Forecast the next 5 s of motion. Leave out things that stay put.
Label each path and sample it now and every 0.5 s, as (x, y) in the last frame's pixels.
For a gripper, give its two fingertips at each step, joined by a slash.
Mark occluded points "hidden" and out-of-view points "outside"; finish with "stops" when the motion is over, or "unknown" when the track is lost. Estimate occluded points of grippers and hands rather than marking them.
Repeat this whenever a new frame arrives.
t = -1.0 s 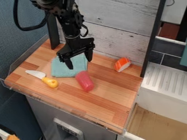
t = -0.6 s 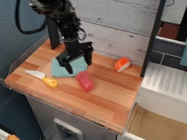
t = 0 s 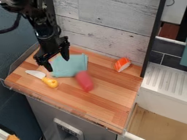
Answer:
toy knife with yellow handle: (43, 78) (43, 78) (43, 78) (43, 79) (42, 78) (43, 72) (60, 76) (79, 83) (93, 96) (100, 105) (99, 100)
black robot gripper: (51, 71)/(67, 61) (44, 79)/(60, 69) (41, 86)/(56, 76) (42, 89)/(55, 81) (44, 87)/(52, 81) (43, 83)/(52, 77) (58, 87)/(69, 80) (77, 94)/(89, 88) (90, 108)/(104, 102) (97, 118)/(110, 113) (97, 113)/(109, 107)

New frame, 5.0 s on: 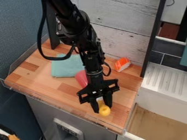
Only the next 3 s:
toy knife with yellow handle: (99, 100) (95, 89) (92, 78) (90, 70) (87, 74) (84, 78) (82, 80)
red plastic cup: (84, 80) (84, 72) (85, 63) (86, 55) (87, 55) stops
teal folded cloth: (70, 65) (67, 62) (66, 59) (66, 56) stops
black robot gripper: (97, 113)/(109, 107) (92, 100)/(103, 95) (90, 89)/(100, 83) (88, 81)/(97, 75) (85, 85)/(94, 79) (82, 89)/(92, 83) (80, 91)/(90, 86)

